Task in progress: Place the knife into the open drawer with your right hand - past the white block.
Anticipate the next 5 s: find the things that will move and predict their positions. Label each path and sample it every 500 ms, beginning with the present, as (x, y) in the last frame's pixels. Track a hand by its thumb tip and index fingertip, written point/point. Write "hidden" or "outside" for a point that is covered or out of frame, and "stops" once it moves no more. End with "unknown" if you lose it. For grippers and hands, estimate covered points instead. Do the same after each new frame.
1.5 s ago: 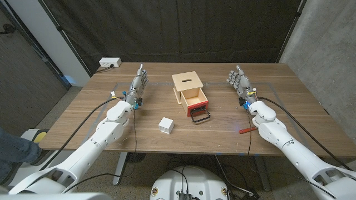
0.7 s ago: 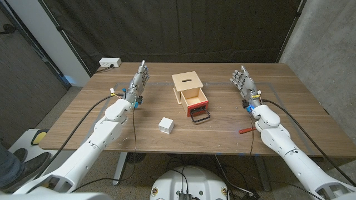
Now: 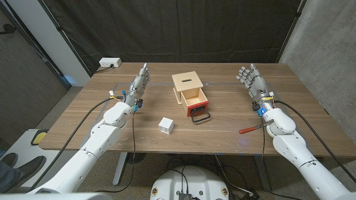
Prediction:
right robot hand: (251, 64)/(242, 68) (254, 68)/(245, 70) (257, 72)/(248, 73) (259, 75)/(251, 75) (261, 78)/(256, 78) (263, 81)/(261, 80) (263, 85)/(263, 82) (262, 92)/(263, 84) (261, 97)/(263, 86) (258, 101)/(259, 91) (256, 106)/(256, 96)

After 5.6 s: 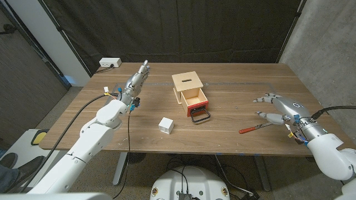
right robot hand: (255, 113)/(253, 101) (253, 117)/(250, 105) (253, 120)/(249, 109) (253, 122)/(249, 112) (254, 125)/(249, 115) (254, 127)/(249, 117) (253, 129)/(248, 120) (253, 132)/(248, 125) (253, 133)/(250, 126) (252, 131)/(250, 126) (251, 129)/(250, 125)

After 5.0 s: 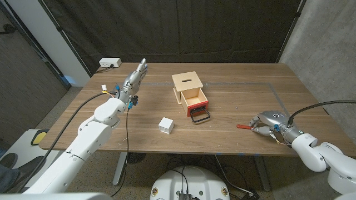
red-handled knife: (255, 128) (254, 127) (255, 127) (256, 122) (254, 115) (247, 107) (235, 97) (225, 94) (217, 92) (209, 90) (205, 88)
left robot hand: (145, 59)/(147, 64) (145, 58)/(147, 64) (145, 59)/(147, 65) (145, 60)/(148, 66) (145, 60)/(147, 66) (144, 60)/(147, 65) (141, 59)/(145, 64) (140, 58)/(144, 64) (137, 57)/(142, 63) (135, 57)/(140, 62) (133, 56)/(139, 61)
right robot hand: (251, 129)/(250, 125) (251, 128)/(251, 124) (252, 128)/(252, 123) (252, 123)/(251, 118) (250, 117)/(248, 112) (245, 109)/(243, 105) (233, 99)/(232, 95) (224, 96)/(222, 92) (216, 94)/(214, 91) (208, 92)/(206, 89) (204, 91)/(202, 87)

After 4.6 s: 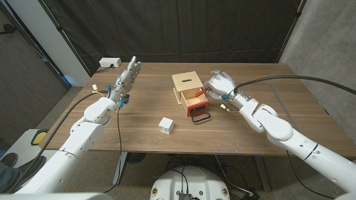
red-handled knife: (207, 89) (204, 88) (201, 87) (201, 89) (201, 92) stops
right robot hand: (206, 92)/(204, 88) (203, 90)/(201, 87) (200, 89)/(198, 86) (200, 92)/(198, 88) (200, 94)/(197, 91) (199, 96)/(197, 92) (198, 97)/(196, 93) (197, 97)/(196, 93) (197, 98)/(195, 92) (196, 97)/(194, 90) (196, 91)/(194, 84)

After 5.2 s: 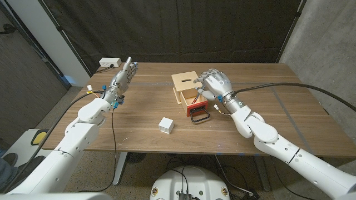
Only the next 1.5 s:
right robot hand: (195, 88)/(194, 82) (200, 79)/(199, 73) (206, 71)/(206, 65) (210, 67)/(211, 61)

